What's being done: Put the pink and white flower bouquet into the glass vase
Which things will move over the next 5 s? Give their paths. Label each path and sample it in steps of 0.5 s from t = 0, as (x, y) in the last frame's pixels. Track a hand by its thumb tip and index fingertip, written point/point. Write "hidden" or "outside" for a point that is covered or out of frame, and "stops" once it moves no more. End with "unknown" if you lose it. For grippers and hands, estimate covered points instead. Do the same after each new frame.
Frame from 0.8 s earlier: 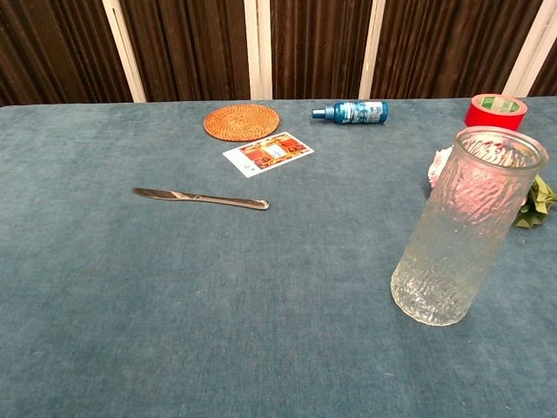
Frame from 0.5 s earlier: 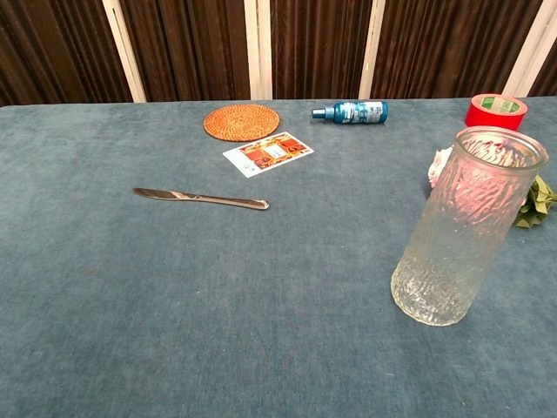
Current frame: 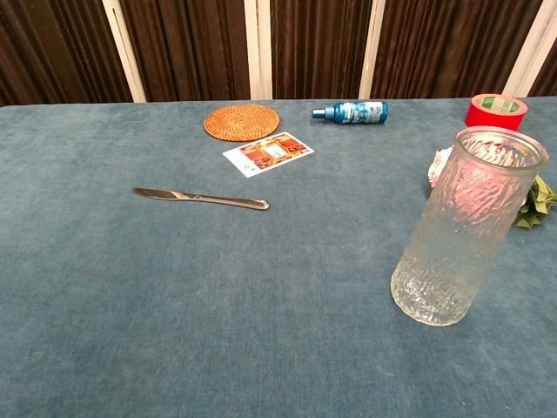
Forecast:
pink and white flower bouquet: (500, 183) (500, 183) (500, 183) (500, 183) (499, 182) (497, 177) (506, 108) (541, 4) hidden hidden (551, 84)
right robot hand: outside outside outside (540, 191)/(511, 131) (520, 197)/(495, 157) (516, 183)/(498, 165) (517, 176)/(500, 160) outside outside outside outside

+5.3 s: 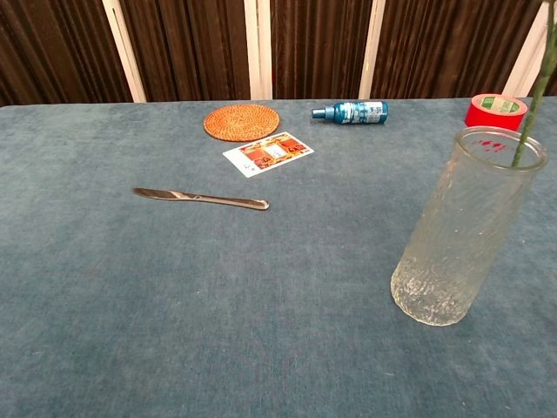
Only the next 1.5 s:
pink and white flower bouquet: (546, 52) (533, 39) (509, 75) (496, 97)

